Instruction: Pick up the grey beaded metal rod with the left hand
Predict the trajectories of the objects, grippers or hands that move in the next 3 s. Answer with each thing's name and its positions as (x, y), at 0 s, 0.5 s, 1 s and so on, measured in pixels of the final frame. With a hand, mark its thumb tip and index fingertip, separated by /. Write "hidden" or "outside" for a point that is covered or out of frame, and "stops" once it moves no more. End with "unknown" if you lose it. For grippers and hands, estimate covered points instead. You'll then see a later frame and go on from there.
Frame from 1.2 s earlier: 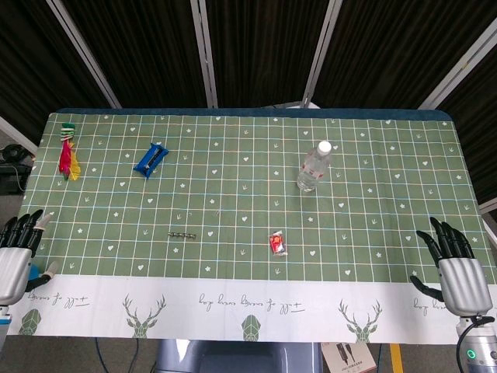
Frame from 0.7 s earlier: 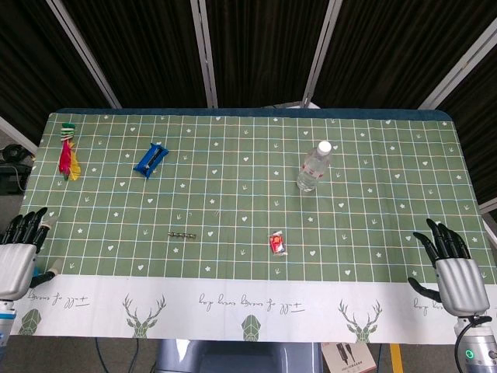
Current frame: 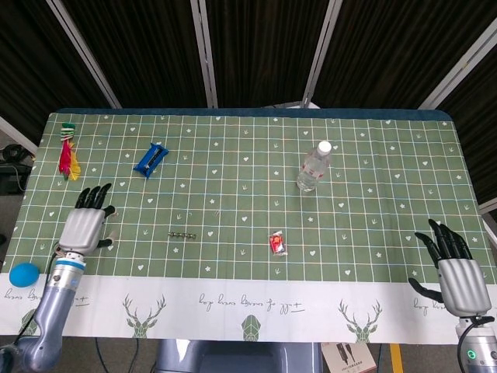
grey beaded metal rod: (182, 235) (182, 235) (183, 235) (184, 235) (185, 234) (186, 232) (186, 211)
left hand: (114, 233)/(116, 214) (148, 232)/(151, 218) (167, 235)/(168, 227) (172, 235)/(173, 229) (174, 233)/(174, 228) (175, 230)/(177, 225) (179, 211)/(182, 206)

